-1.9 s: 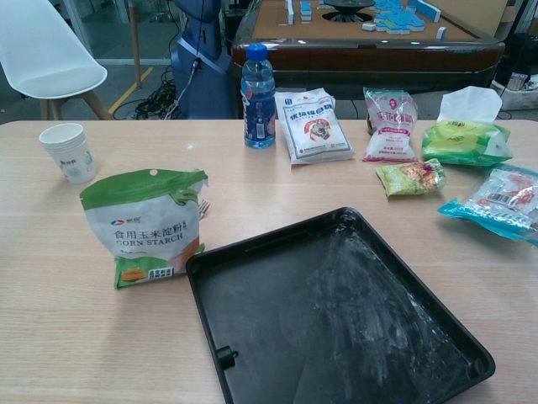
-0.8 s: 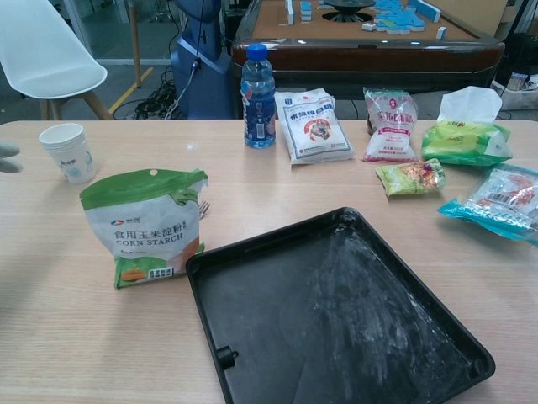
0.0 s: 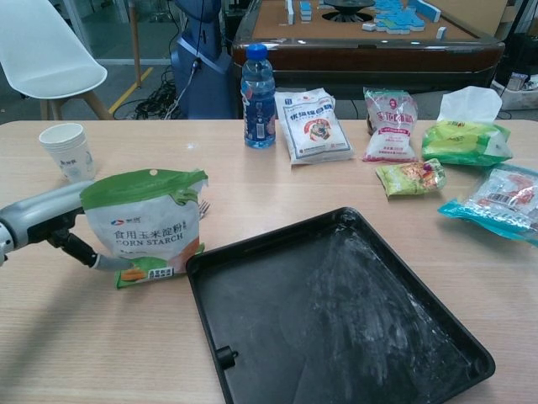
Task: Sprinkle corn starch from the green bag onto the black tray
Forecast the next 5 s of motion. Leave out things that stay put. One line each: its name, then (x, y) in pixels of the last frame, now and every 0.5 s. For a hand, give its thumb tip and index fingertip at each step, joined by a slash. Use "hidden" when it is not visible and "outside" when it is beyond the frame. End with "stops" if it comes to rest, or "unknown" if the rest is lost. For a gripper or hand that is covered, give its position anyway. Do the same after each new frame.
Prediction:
green and white corn starch bag: (146, 226) (148, 224) (158, 219) (150, 205) (164, 183) (193, 237) (180, 244) (160, 250) (148, 268) (137, 270) (129, 268)
black tray: (323, 319) (323, 319) (323, 319) (323, 319) (323, 319) (323, 319) (293, 315) (288, 314) stops
five-fingered robot hand: (131, 264)/(153, 190) (156, 269)/(173, 211) (171, 258)/(174, 221) (169, 231)/(163, 207) (173, 218)/(183, 177) (194, 259)/(217, 235) (178, 253)/(198, 243) (157, 255)/(177, 245) (146, 272)/(167, 264) (136, 275)/(157, 267) (129, 272)/(150, 265)

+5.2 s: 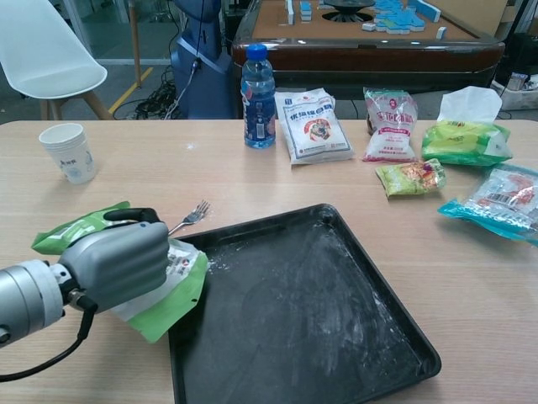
green and white corn starch bag: (128, 267) (148, 245) (154, 238) (140, 301) (149, 267) (146, 225) (127, 209) (118, 213) (117, 222) (118, 232) (116, 235)
five-fingered robot hand: (128, 271)/(149, 263) (145, 258)/(166, 244) (152, 255)/(175, 237) (138, 314)/(159, 300) (148, 284)/(170, 262) (154, 245)/(154, 215) (141, 230)/(137, 201) (135, 235)/(127, 207) (134, 243)/(124, 215) (133, 253)/(126, 223) (125, 263)/(123, 221)

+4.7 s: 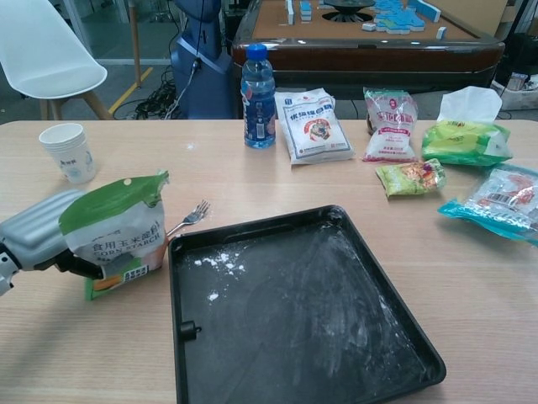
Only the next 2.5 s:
five-fingered robot hand: (131, 257)/(124, 226) (120, 267)/(123, 218) (103, 273)/(111, 202) (70, 274)/(98, 194) (0, 252)/(6, 161) outside

